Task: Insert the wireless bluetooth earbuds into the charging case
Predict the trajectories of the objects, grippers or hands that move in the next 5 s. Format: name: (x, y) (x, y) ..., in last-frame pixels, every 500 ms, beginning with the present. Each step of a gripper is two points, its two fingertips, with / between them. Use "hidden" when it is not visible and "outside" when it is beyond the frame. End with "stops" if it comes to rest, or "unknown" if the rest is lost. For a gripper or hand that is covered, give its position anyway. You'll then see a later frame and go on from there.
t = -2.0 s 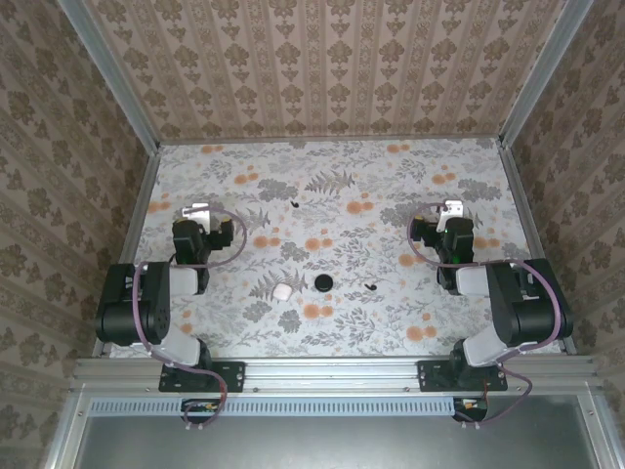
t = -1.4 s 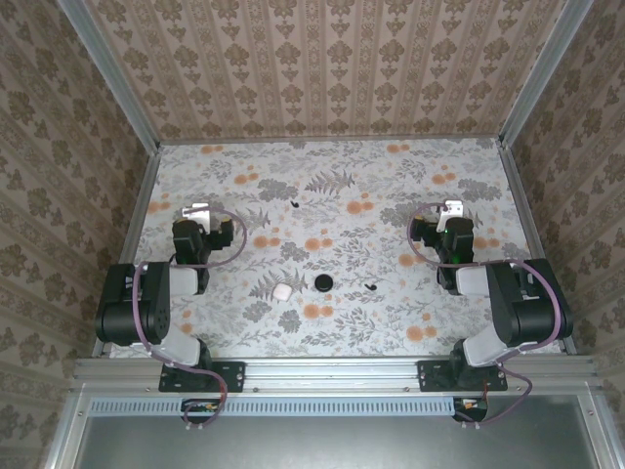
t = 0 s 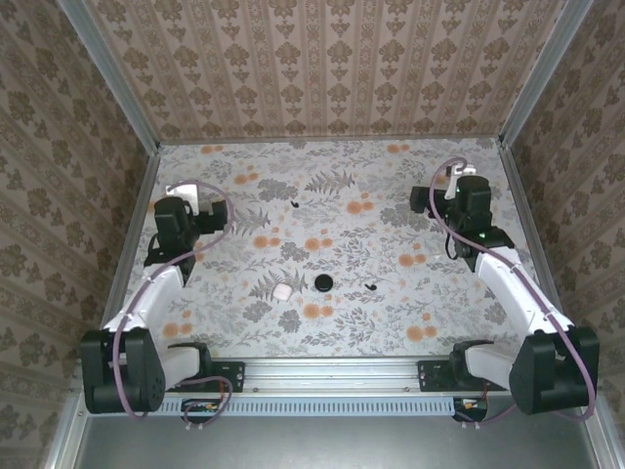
black round charging case: (323, 282) hidden hidden hidden hidden hidden hidden hidden hidden hidden (307, 183)
robot's left gripper: (182, 204)/(218, 202) (274, 253)/(302, 271) (219, 249)/(253, 244) (219, 265)/(252, 256) (226, 264)/(258, 256) (246, 240)/(278, 243) (299, 216)/(325, 233) (314, 200)/(336, 211) (321, 198)/(335, 206) (328, 202)/(332, 204) (300, 188)/(302, 189)
robot's right gripper: (418, 190)/(454, 194) (359, 264)/(392, 260) (320, 289)/(350, 273) (315, 291)/(340, 275) (323, 285)/(339, 278) (322, 266)/(337, 266) (326, 206)/(337, 215) (327, 193)/(335, 205) (327, 192)/(335, 204) (326, 191)/(336, 206) (345, 176)/(359, 183)

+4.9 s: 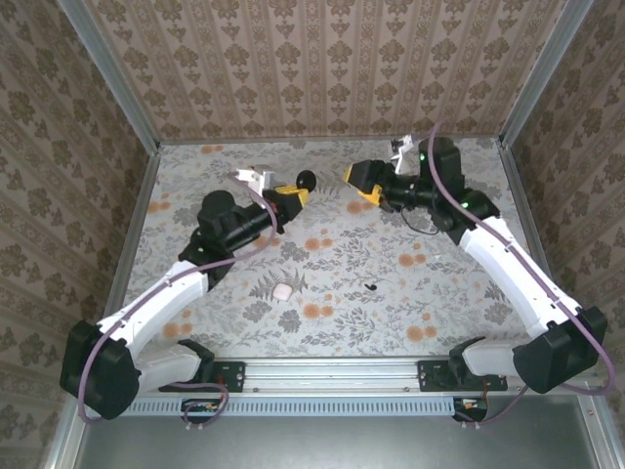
black round charging case: (306, 181) (313, 193) (321, 201) (323, 203) (325, 197) (324, 188) (322, 187) (322, 188) (311, 193) (296, 199) (281, 205)
robot's left gripper: (303, 191)/(305, 192) (307, 202)/(307, 204) (315, 209)/(315, 211) (318, 213)/(317, 214) (306, 194)/(312, 201) (300, 194)/(310, 204) (319, 192)/(322, 198) (320, 195)/(321, 197) (313, 205)/(314, 207) (306, 207)/(308, 209) (277, 215)/(279, 216)
robot's right gripper: (343, 178)/(357, 191) (334, 190)/(341, 185) (327, 201)/(330, 195) (326, 201)/(327, 199) (328, 197)/(330, 196) (328, 183)/(330, 182) (325, 184)/(327, 183) (324, 185)/(329, 183) (314, 184)/(323, 184) (318, 182)/(330, 186) (312, 175)/(328, 182)

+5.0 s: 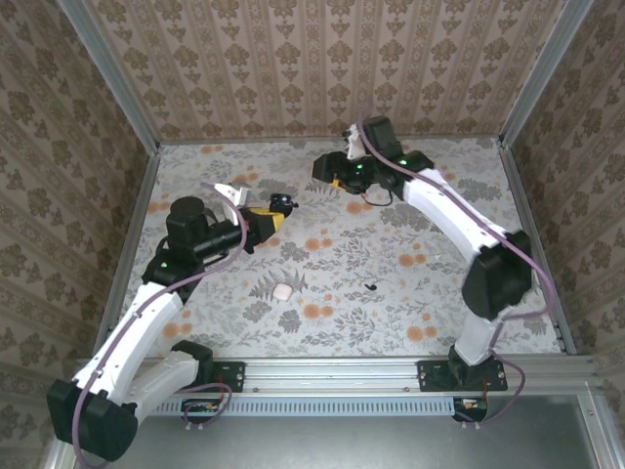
black round charging case: (281, 205) (263, 213) (262, 219) (261, 221) (261, 223) (262, 223) (266, 225) (272, 228) stops
black earbud: (294, 204) (294, 204) hidden hidden hidden hidden hidden hidden hidden (344, 267) (344, 266)
robot's left gripper: (278, 214)/(280, 216) (259, 222)/(262, 223) (259, 228)/(261, 229) (259, 229)/(261, 230) (258, 232)/(261, 233) (259, 234)/(261, 235) (266, 235)/(268, 236) (272, 239)/(274, 240) stops
robot's right gripper: (312, 175)/(328, 182) (293, 197)/(306, 199) (294, 201)/(306, 201) (293, 203)/(303, 203) (291, 207)/(295, 206) (303, 223)/(305, 222) (332, 270)/(335, 268) (338, 252)/(351, 249) (322, 285)/(328, 285) (336, 276)/(342, 276) (340, 249)/(345, 250)

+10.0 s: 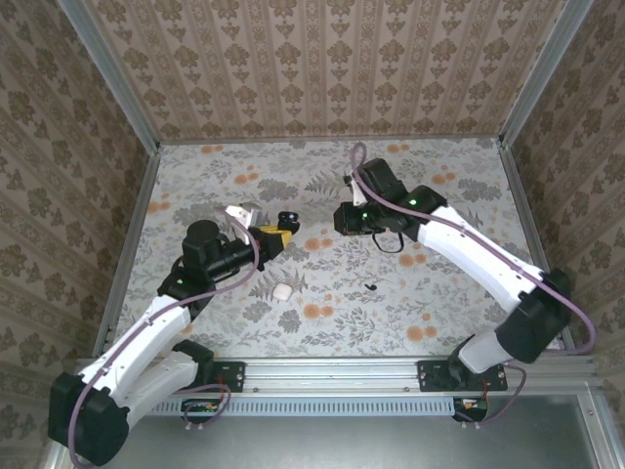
black round charging case: (288, 223) (307, 212) (311, 199) stops
robot's left gripper: (285, 231)/(287, 233) (303, 221)/(305, 223) (308, 209)/(311, 211) stops
robot's right gripper: (337, 224)/(342, 224) (339, 194)/(342, 196) (323, 188)/(326, 191) (318, 189)/(320, 192) (316, 188)/(318, 191) (314, 183)/(316, 187) (312, 185)/(314, 188) (314, 184)/(316, 187) (312, 186)/(314, 189) (313, 191)/(317, 196) (314, 192)/(320, 199)

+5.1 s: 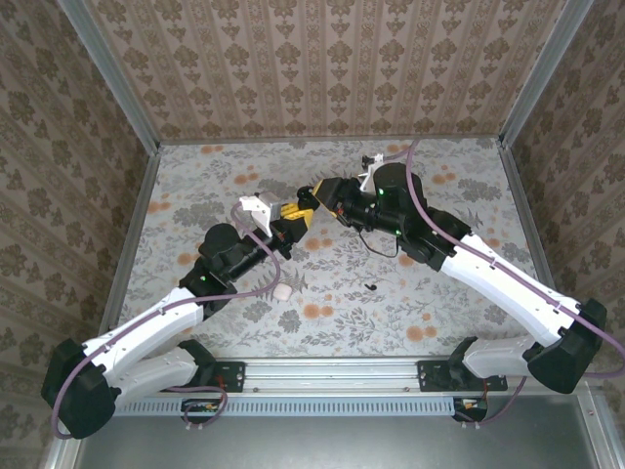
black round charging case: (309, 199) (310, 199) (312, 198) (321, 203) (321, 202) (321, 203) (320, 204) (320, 205) (323, 209) stops
robot's left gripper: (305, 208)/(308, 210) (306, 207)/(309, 209) (310, 208)/(313, 211) (317, 212)/(320, 215) (318, 211)/(321, 214) (319, 213)/(322, 216) (314, 212)/(317, 216) (314, 212)/(317, 216) (316, 217)/(319, 221) stops
robot's right gripper: (314, 192)/(320, 199) (315, 192)/(326, 201) (323, 196)/(335, 201) (328, 197)/(335, 199) (327, 202)/(331, 203) (326, 203)/(337, 204) (328, 202)/(340, 204) (327, 203)/(338, 206) (326, 208)/(332, 209) (328, 209)/(330, 209) (330, 205)/(332, 205)

